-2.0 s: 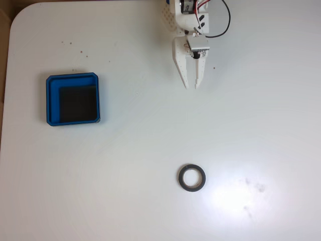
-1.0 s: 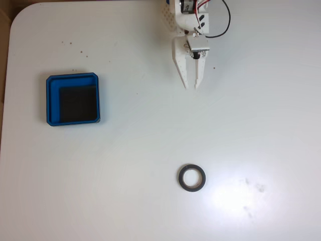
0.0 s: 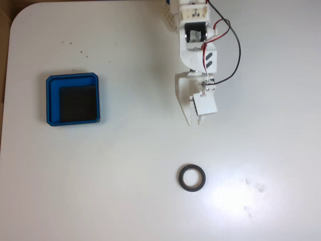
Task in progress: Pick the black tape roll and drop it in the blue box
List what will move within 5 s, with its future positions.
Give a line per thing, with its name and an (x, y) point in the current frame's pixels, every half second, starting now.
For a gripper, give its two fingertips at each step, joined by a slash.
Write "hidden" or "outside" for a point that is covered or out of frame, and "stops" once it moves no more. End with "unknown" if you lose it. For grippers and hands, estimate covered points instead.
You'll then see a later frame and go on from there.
white robot gripper: (190, 126)/(199, 125) (190, 151)/(200, 149) (191, 166)/(200, 164) (191, 170)/(202, 168) (192, 174)/(204, 172) (196, 176)/(211, 173) (199, 176)/(213, 172) (199, 176)/(212, 172) (198, 177)/(211, 174) (195, 177)/(209, 175) (194, 177)/(207, 175)

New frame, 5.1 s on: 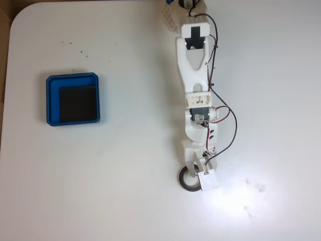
black tape roll: (193, 178) (193, 178) (187, 175) (186, 172) (177, 155) (131, 120) (94, 100) (85, 99) (75, 97) (68, 97) (69, 100)
white robot gripper: (194, 177)/(207, 175) (194, 177)/(204, 175) (194, 176)/(199, 176) (193, 174)/(199, 173) (184, 156)/(190, 157) (137, 124)/(142, 127) (98, 106)/(102, 110) (88, 105)/(92, 108) (77, 103)/(81, 107) (71, 102)/(76, 106) (70, 101)/(77, 107)

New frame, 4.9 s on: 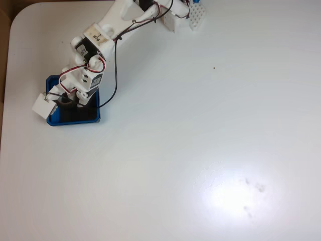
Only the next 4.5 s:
black tape roll: (68, 98) (75, 106) stops
white robot gripper: (70, 101)/(77, 107) (70, 101)/(78, 107) (76, 90)/(83, 96) (90, 78)/(97, 85) (106, 66)/(112, 73) (126, 69)/(132, 73) (148, 80)/(156, 83) (178, 90)/(186, 90) (183, 90)/(191, 90) (183, 90)/(190, 90)

